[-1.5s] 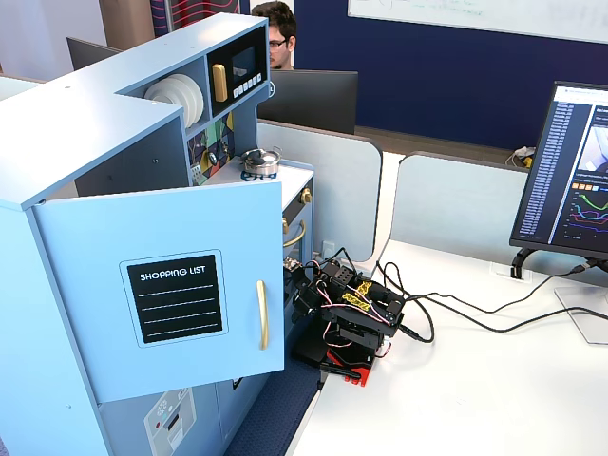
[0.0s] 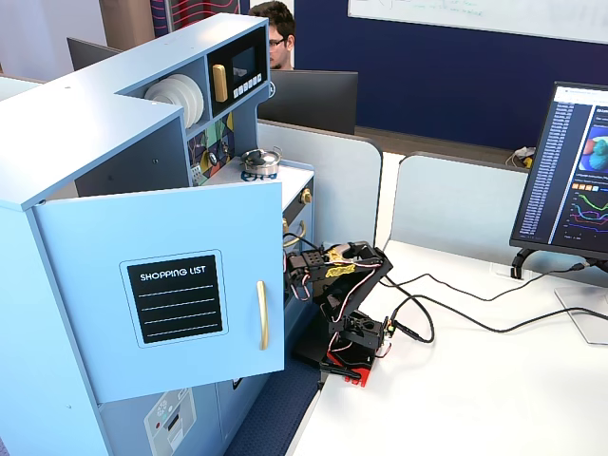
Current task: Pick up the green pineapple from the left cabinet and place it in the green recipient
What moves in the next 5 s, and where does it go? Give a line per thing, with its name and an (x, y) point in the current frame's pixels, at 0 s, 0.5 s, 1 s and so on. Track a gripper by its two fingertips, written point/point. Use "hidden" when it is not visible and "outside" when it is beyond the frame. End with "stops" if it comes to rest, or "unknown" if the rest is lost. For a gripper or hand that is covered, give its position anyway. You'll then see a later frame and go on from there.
black robot gripper: (223, 288)/(228, 275) (204, 294)/(212, 275) (188, 298)/(197, 275) (179, 298)/(188, 278) (174, 294)/(181, 281) (184, 279)/(190, 268) (217, 252)/(224, 241) (232, 222)/(239, 213) (209, 198)/(216, 188) (192, 188)/(200, 177) (186, 194)/(198, 180)

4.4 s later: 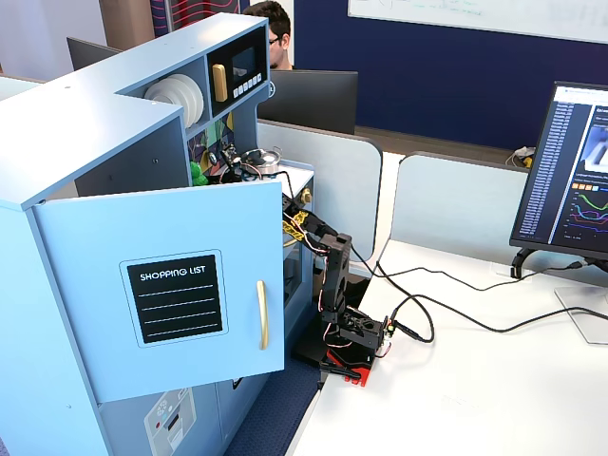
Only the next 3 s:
black robot gripper: (193, 187)/(200, 177) (188, 193)/(198, 179) (198, 215)/(209, 201) (231, 262)/(239, 252) (261, 306)/(266, 300) (269, 323)/(272, 319) (270, 326)/(274, 322)

